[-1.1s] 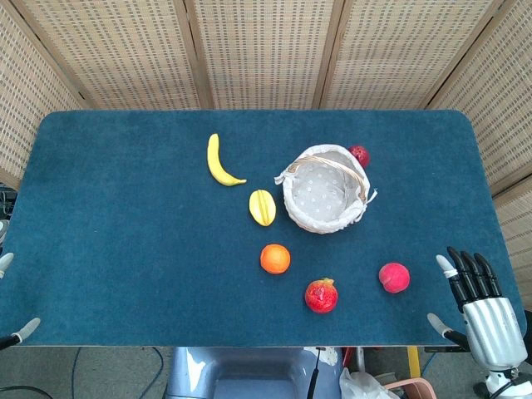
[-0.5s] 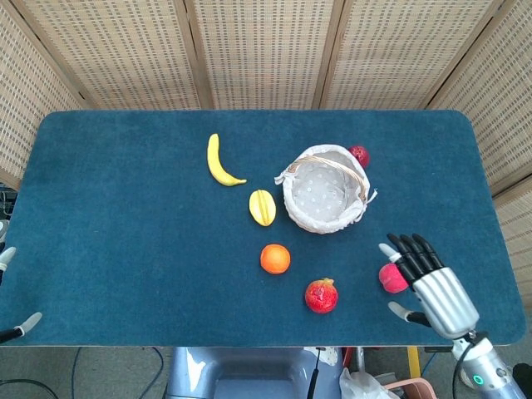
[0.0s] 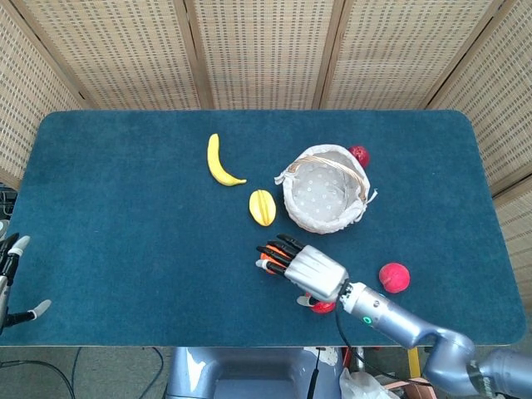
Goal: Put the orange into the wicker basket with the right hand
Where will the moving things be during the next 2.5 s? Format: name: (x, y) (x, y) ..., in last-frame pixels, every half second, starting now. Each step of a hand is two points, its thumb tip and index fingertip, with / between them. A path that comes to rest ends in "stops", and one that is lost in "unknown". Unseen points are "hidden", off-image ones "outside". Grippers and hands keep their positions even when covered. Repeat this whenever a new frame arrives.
orange: (275, 259) (275, 259) (270, 261) (282, 214) (320, 200) (329, 203)
right robot hand: (298, 300)/(258, 263) (287, 283)/(252, 250) (275, 279)/(249, 251) (284, 231)/(267, 200) (326, 219)/(299, 181) (351, 233)/(335, 190)

